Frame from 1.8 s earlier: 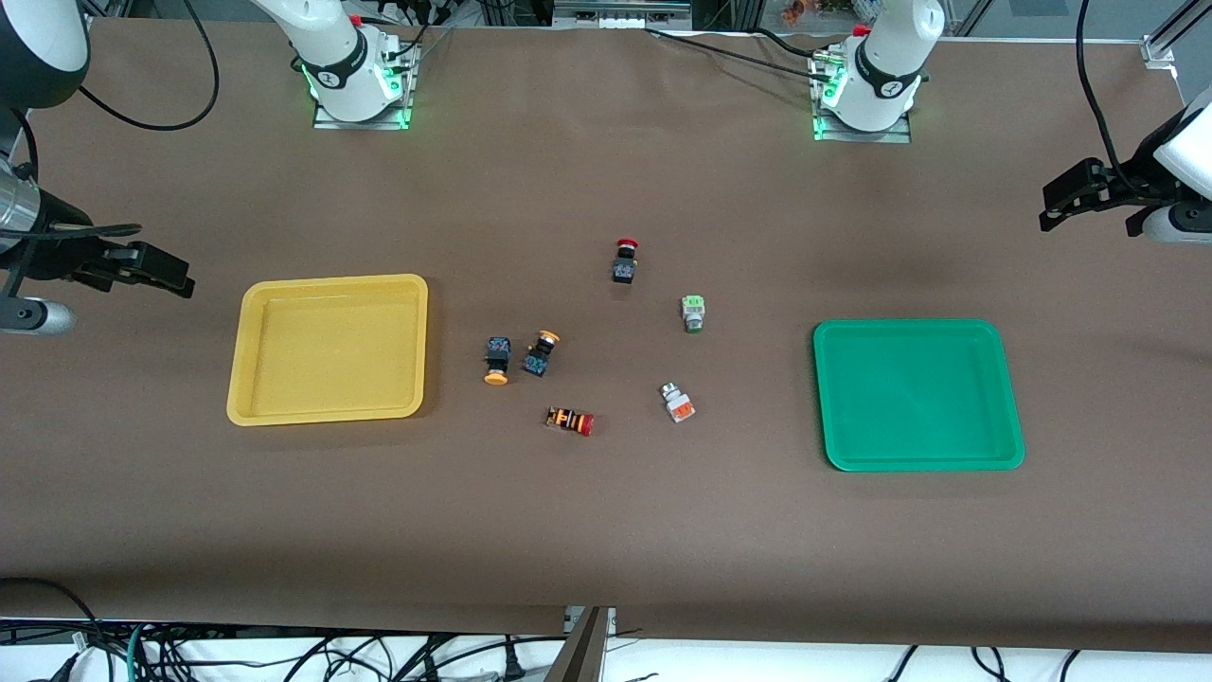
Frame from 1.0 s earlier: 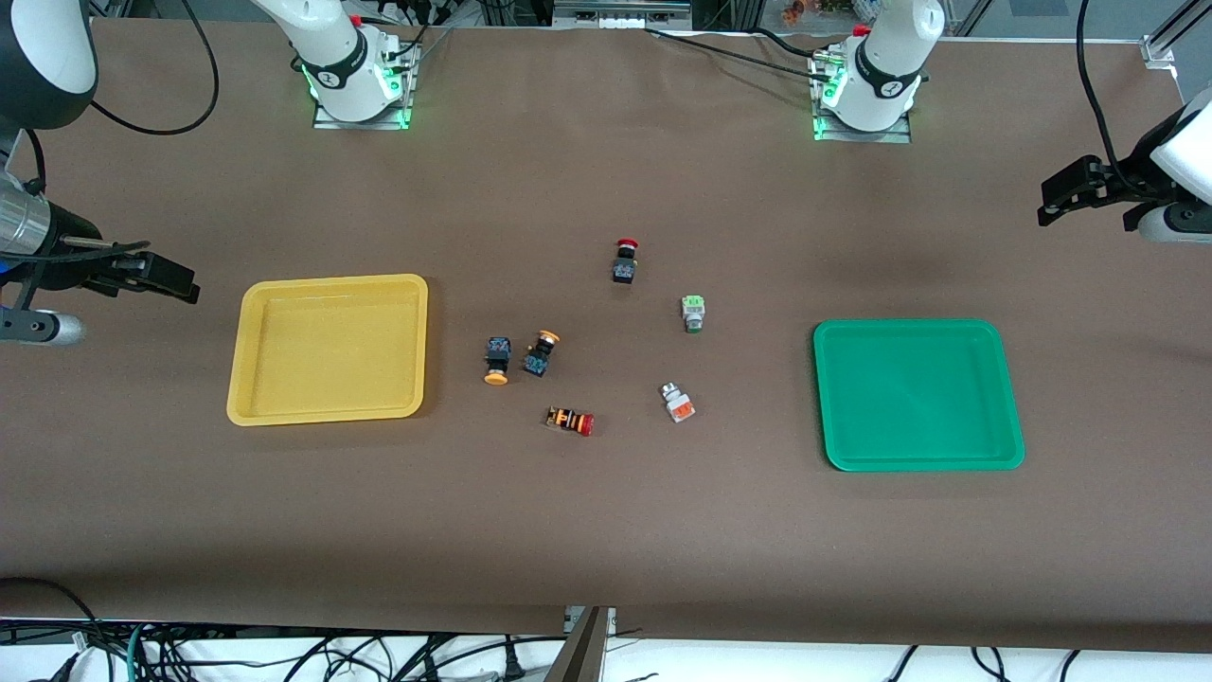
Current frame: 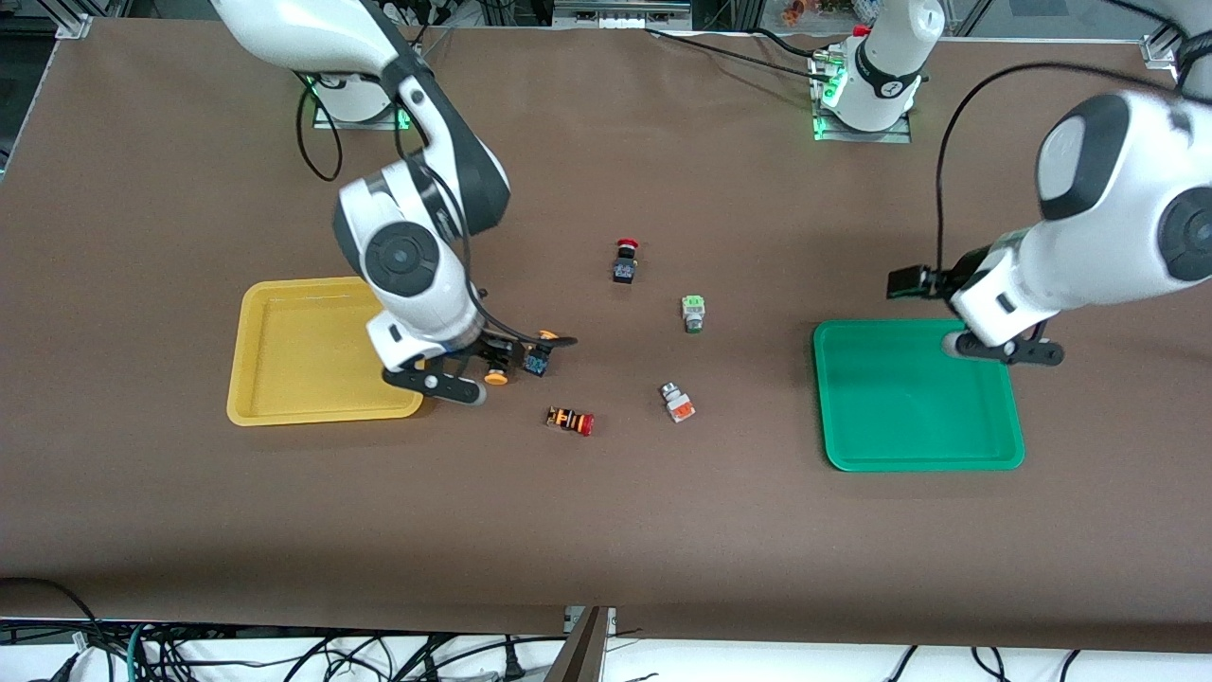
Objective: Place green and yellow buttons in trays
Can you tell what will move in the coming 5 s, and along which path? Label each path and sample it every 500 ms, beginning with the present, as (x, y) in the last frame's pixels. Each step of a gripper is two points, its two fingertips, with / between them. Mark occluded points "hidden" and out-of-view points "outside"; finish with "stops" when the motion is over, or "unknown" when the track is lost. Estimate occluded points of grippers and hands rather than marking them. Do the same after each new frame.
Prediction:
black button with yellow cap: (496, 360) hidden (496, 360) (486, 364) (474, 370) (423, 374) (329, 368) (281, 352) (265, 349) stops
white and green button: (693, 313) (693, 313) (693, 313) hidden hidden hidden hidden hidden hidden (881, 388) (881, 388)
robot's left gripper: (889, 293)/(950, 300) (785, 337)/(840, 336) (705, 326)/(756, 321) (674, 311)/(721, 307) (681, 314)/(707, 312) (730, 328)/(752, 327) (867, 365)/(890, 370) (852, 380)/(897, 394) (771, 413)/(821, 398) (673, 427)/(716, 404) (660, 414)/(700, 396)
robot's right gripper: (450, 350)/(506, 364) (482, 383)/(530, 393) (470, 385)/(516, 392) (483, 367)/(524, 374) (490, 359)/(511, 363) (404, 372)/(427, 375) (327, 362)/(351, 362) (268, 351)/(291, 349) (239, 344)/(276, 342) (322, 343)/(367, 348) (435, 338)/(476, 350)

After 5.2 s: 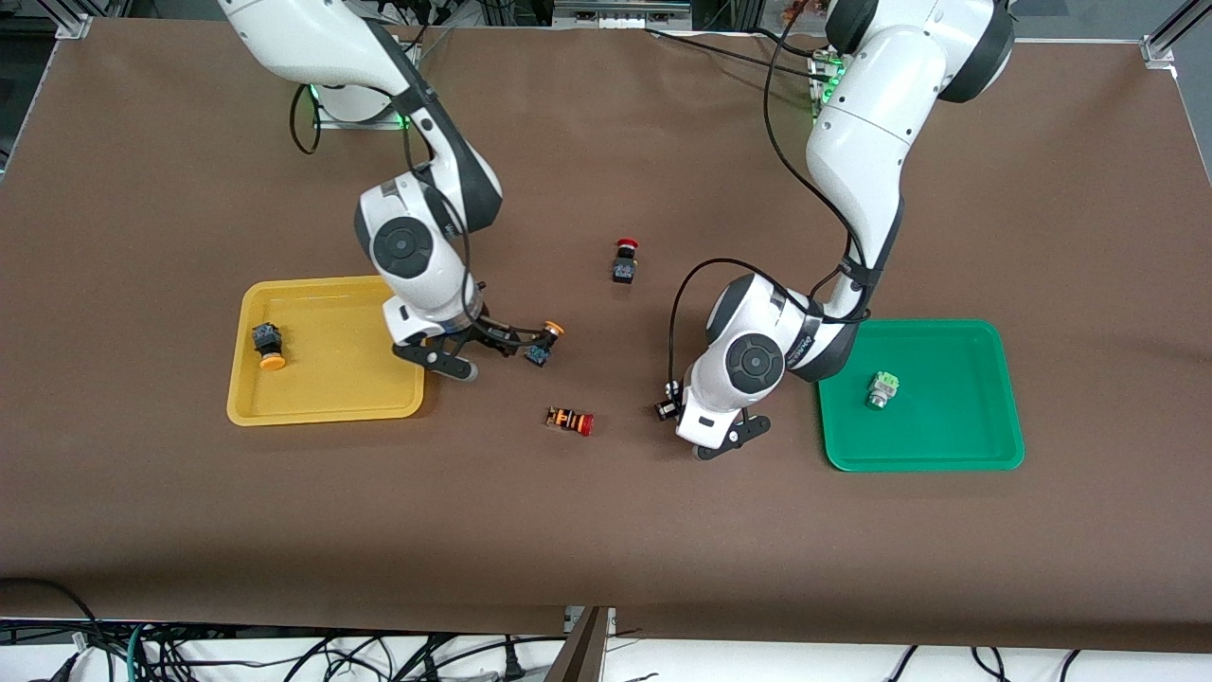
black and blue button with yellow cap: (543, 343) (543, 343) (548, 341) (560, 337) (550, 343) (465, 353) (397, 353) (374, 350) (366, 351) stops
white and orange button: (676, 402) hidden hidden (937, 394) hidden (920, 400) stops
robot's left gripper: (666, 410)/(693, 398) (716, 402)/(738, 395) (854, 395)/(879, 396) (918, 398)/(941, 405) (902, 397)/(946, 416) (960, 349)/(1028, 367) (1038, 287)/(1124, 289) (1041, 221)/(1126, 220) (1032, 224)/(1114, 224) stops
robot's right gripper: (467, 339)/(506, 353) (516, 350)/(551, 367) (527, 350)/(562, 367) (542, 348)/(564, 359) (534, 354)/(554, 363) (446, 367)/(471, 371) (372, 372)/(399, 372) (361, 363)/(385, 362) (339, 362)/(379, 361) (258, 340)/(315, 342) (196, 313)/(261, 315)

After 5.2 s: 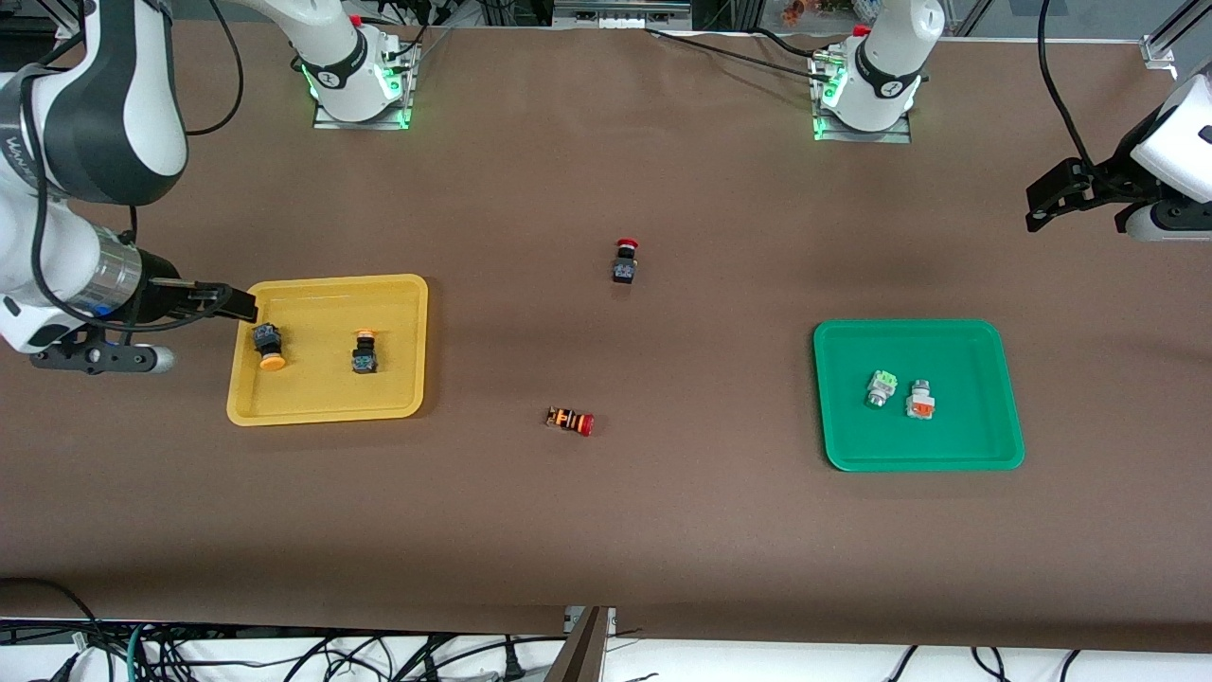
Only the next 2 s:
robot's right gripper: (184, 313)/(249, 316) (141, 302)/(208, 305) (76, 259)/(143, 262) (116, 241)/(188, 244) (93, 244)/(168, 246)

